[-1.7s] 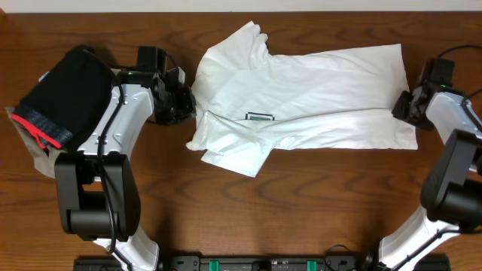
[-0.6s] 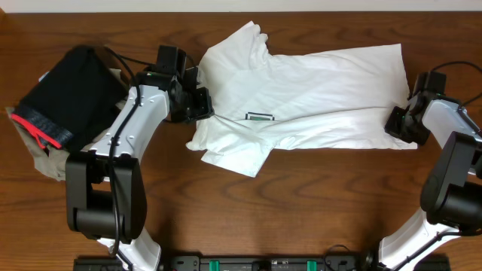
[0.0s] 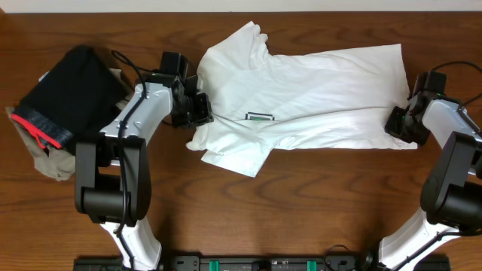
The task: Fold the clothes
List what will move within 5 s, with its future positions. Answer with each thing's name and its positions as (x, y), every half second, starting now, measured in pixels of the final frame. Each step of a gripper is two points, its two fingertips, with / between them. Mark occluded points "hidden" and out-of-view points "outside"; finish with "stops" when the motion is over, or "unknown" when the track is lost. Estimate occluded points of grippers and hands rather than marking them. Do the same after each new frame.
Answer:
robot's left gripper: (206, 122)/(213, 120) (208, 126)/(215, 124) (213, 125)/(213, 125) (216, 91)/(216, 91) (209, 80)/(210, 80) (206, 86)/(207, 86) (203, 97)/(214, 95) (202, 128)/(212, 122) (198, 129)/(209, 121) (202, 129)/(211, 121) (208, 128)/(208, 127)

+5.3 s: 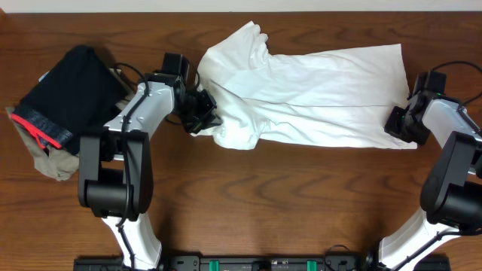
white T-shirt: (299, 96) (298, 94) (298, 94) (298, 94) (298, 94) (298, 94) (298, 94) (299, 93) (297, 96) (291, 104) (288, 112)
robot's left gripper: (224, 121)/(225, 120) (236, 73)/(236, 72) (234, 69)/(235, 69) (214, 95)/(215, 94) (184, 126)/(195, 119) (186, 129)/(197, 120) (191, 131)/(200, 122) (193, 125)/(193, 124) (173, 122)/(174, 121) (170, 148)/(171, 148) (162, 162)/(170, 160)
robot's right gripper: (396, 135)/(398, 135) (396, 134)/(398, 135) (396, 134)/(398, 135) (396, 134)/(398, 135) (396, 134)/(398, 135) (396, 135)/(398, 135) (396, 135)/(398, 135) (396, 135)/(398, 135) (396, 135)/(398, 135) (395, 136)/(397, 137) (392, 145)/(394, 146)

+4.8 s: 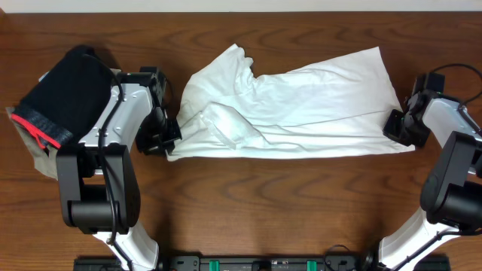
robot's left gripper: (166, 157)/(170, 156) (160, 163)/(168, 160) (155, 129)/(164, 126) (168, 62)/(196, 63) (186, 49)/(210, 49) (197, 67)/(218, 67) (213, 75)/(216, 76) (211, 74)/(213, 74) stops
robot's right gripper: (393, 139)/(395, 140) (392, 149)/(393, 149) (397, 151)/(398, 151) (402, 112)/(413, 118) (391, 117)/(402, 122) (391, 116)/(402, 121) (393, 115)/(402, 119) (400, 77)/(410, 81) (379, 70)/(403, 76) (376, 65)/(399, 71) (385, 68)/(386, 69)

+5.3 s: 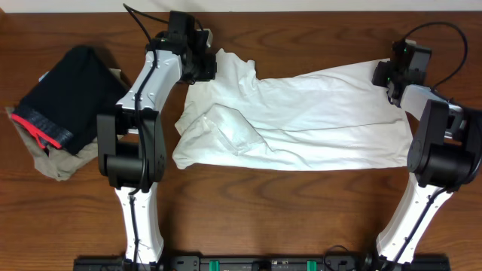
white T-shirt: (291, 120) (300, 118) (300, 119) (299, 126) (297, 132) (296, 134) stops
robot's left gripper: (211, 72)/(213, 72) (211, 73)/(211, 73) (207, 73)/(207, 73) (200, 90)/(201, 90) (197, 102)/(197, 102) (198, 118)/(198, 117) (191, 129)/(193, 128) (183, 134)/(187, 134) (183, 132)/(187, 132) (185, 120)/(191, 119) (184, 96)/(204, 94)
robot's right gripper: (386, 69)/(386, 69) (409, 62)/(409, 62) (409, 76)/(409, 76) (414, 99)/(414, 99) (411, 113)/(411, 113) (418, 105)/(418, 105) (417, 118)/(417, 118) (414, 119)/(422, 122) (414, 120)/(423, 123) (400, 129)/(405, 132) (395, 134)/(401, 137)

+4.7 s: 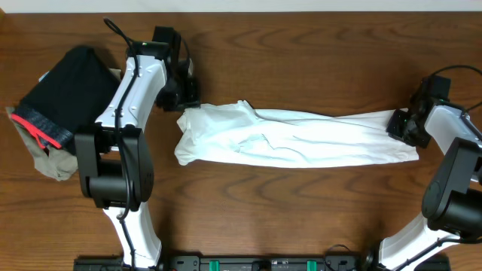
robot's left gripper: (184, 107)/(201, 105) (184, 93)/(204, 91) (193, 105)/(208, 103) (205, 107)/(207, 106) (218, 104)/(219, 104) (225, 96)/(240, 92) (239, 104)/(255, 99) (230, 102)/(246, 97) (234, 105)/(242, 102) (241, 104)/(241, 104) (241, 99)/(241, 98)

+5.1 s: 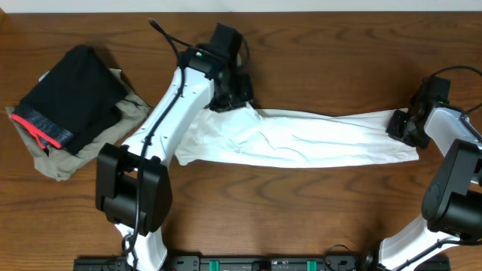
robot's left gripper: (245, 104)/(245, 104) (262, 133)/(263, 133) (267, 140)/(277, 140) (249, 122)/(261, 122) (220, 117)/(231, 114) (214, 124)/(234, 119) (211, 124)/(230, 118) (212, 127)/(230, 120) (214, 127)/(229, 121) (222, 131)/(225, 130) (224, 134)/(226, 133)
robot's right gripper: (395, 134)/(401, 137) (395, 134)/(401, 137) (395, 134)/(401, 137) (394, 134)/(400, 137) (387, 133)/(396, 138) (331, 121)/(345, 122) (266, 154)/(280, 148) (263, 157)/(276, 152) (269, 155)/(270, 155) (279, 149)/(279, 149) (282, 142)/(282, 142)

